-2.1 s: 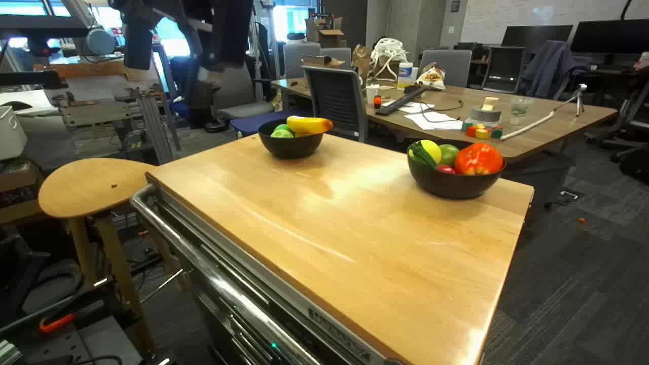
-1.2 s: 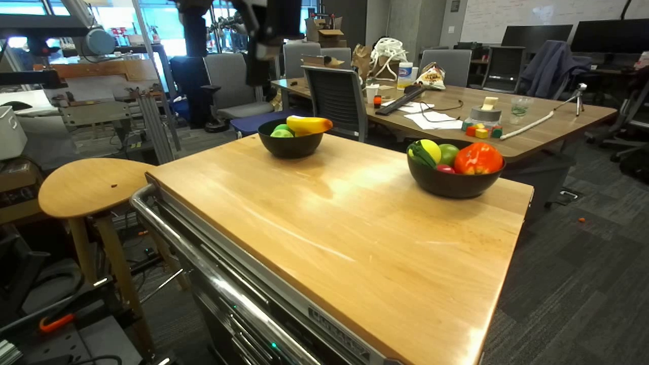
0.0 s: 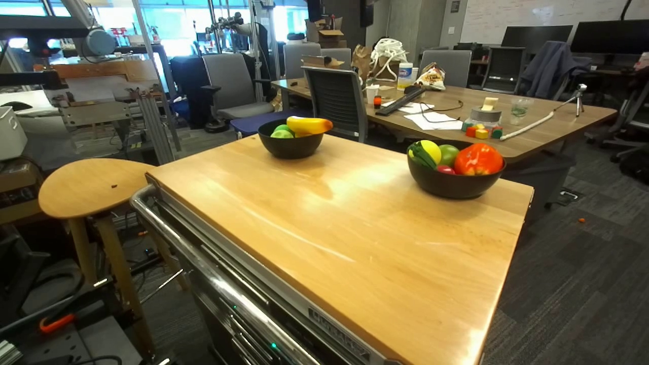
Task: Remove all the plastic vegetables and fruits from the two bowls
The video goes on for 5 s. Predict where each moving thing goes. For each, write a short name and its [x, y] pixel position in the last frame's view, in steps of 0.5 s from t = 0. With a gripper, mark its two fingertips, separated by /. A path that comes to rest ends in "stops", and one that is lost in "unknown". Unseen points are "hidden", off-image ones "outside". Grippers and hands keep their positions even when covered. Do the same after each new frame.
red radish with green leaves: [436, 165] [436, 165] [436, 165] [436, 165] [436, 165] [435, 165] [435, 164] [436, 164] [438, 163] [426, 144] [407, 118]
yellow lemon: [426, 154] [426, 154] [426, 154] [426, 154] [426, 154] [426, 154] [426, 154] [424, 153] [423, 153] [429, 158] [438, 164]
gripper: [367, 26]/[319, 22] [424, 74]/[381, 64] [427, 92]/[386, 81] [426, 154]/[389, 137] [413, 165]/[395, 156] [420, 162]/[406, 155] [442, 164]/[407, 148] [434, 168]/[418, 160] [430, 165]/[428, 164] [449, 126]/[447, 125] [409, 101]/[407, 100]

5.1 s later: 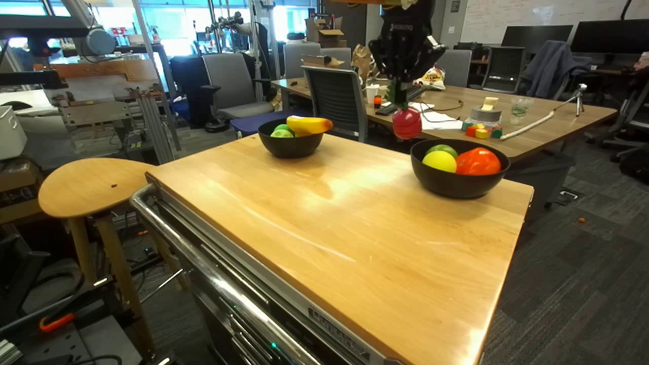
red radish with green leaves: [405, 115] [366, 144] [362, 151] [362, 157] [361, 162] stops
gripper: [401, 104]/[399, 103] [359, 136]/[357, 135] [360, 149]/[347, 143] [369, 152]/[344, 139] [389, 126]/[355, 114] [379, 126]/[347, 114] [339, 63]/[318, 64] [319, 74]/[304, 69] [306, 84]/[299, 71] [297, 97]/[294, 81] [290, 114]/[291, 98]

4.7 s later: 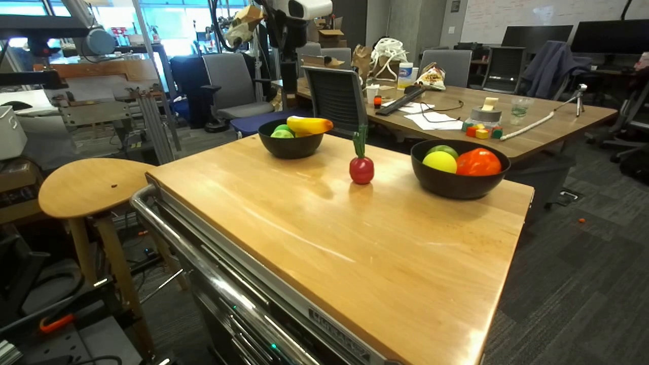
red radish with green leaves: [361, 162] [361, 162] [361, 162] [361, 162] [361, 162] [361, 162] [361, 162] [366, 166] [380, 176] [394, 186] [399, 190]
yellow banana: [308, 126] [308, 126] [309, 121] [312, 108] [314, 96] [319, 102] [327, 131] [337, 154] [350, 164] [363, 175] [367, 178]
dark green lime: [284, 133] [284, 133] [282, 134] [278, 136] [274, 138] stops
gripper: [293, 107]/[292, 90] [290, 120]/[292, 104] [301, 133]/[305, 120] [310, 133]/[312, 126] [311, 111]/[310, 106] [352, 96]/[344, 94] [365, 125]/[351, 126] [362, 146]/[347, 147] [367, 147]/[345, 149] [379, 111]/[344, 110] [370, 88]/[335, 86]

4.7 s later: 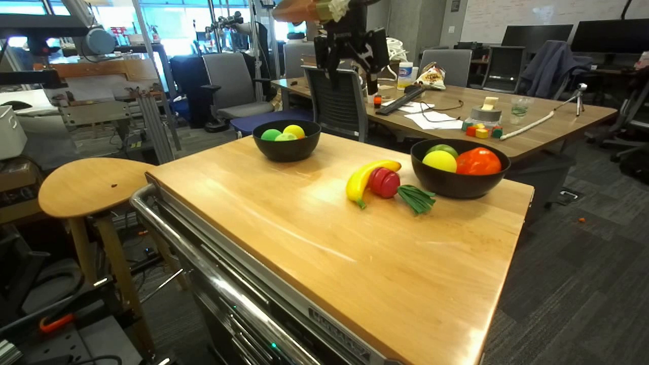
yellow lemon: [293, 135] [293, 135] [293, 135] [293, 135] [293, 135] [293, 135] [293, 135] [295, 137] [297, 138] [297, 131] [301, 117]
gripper: [373, 94]/[338, 92] [367, 92]/[333, 89] [333, 105]/[303, 98] [334, 110]/[303, 106] [325, 119]/[293, 114] [303, 129]/[271, 126] [305, 132]/[276, 129] [310, 138]/[283, 135] [309, 147]/[289, 145] [309, 145]/[292, 142] [307, 113]/[289, 110]

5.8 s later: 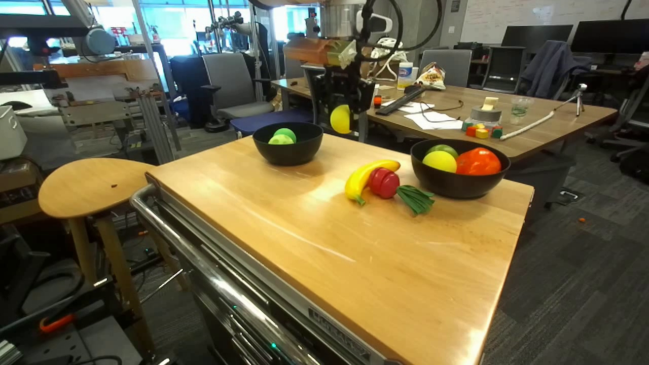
yellow lemon: [342, 120] [347, 147] [347, 154] [338, 155] [330, 156] [324, 156] stops
gripper: [353, 130]/[334, 126] [358, 157]/[341, 152] [365, 148]/[337, 143] [332, 109]/[301, 104] [302, 126]/[273, 115] [297, 144]/[279, 137] [297, 142]/[281, 136] [294, 141]/[279, 135] [291, 134]/[274, 127] [298, 136]/[280, 129] [305, 137]/[288, 131]

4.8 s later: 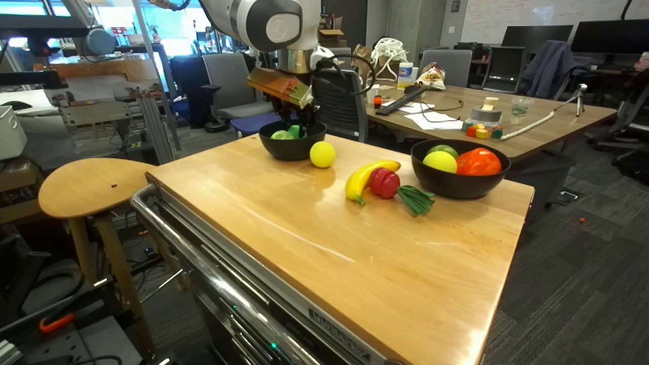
dark green lime: [295, 135] [299, 135] [298, 133] [275, 121] [252, 109] [242, 119] [236, 132] [229, 145] [234, 139] [238, 134] [240, 131]
light green fruit: [282, 140] [286, 140] [288, 140] [289, 138] [291, 135] [296, 135] [301, 135] stops
gripper: [301, 136]/[288, 131] [307, 147]/[289, 141] [305, 147]/[294, 144] [302, 137]/[291, 135] [266, 117]/[252, 118] [225, 144]/[211, 144] [228, 164]/[212, 163] [241, 134]/[204, 132] [275, 80]/[240, 75] [283, 95]/[248, 89] [295, 115]/[261, 111]

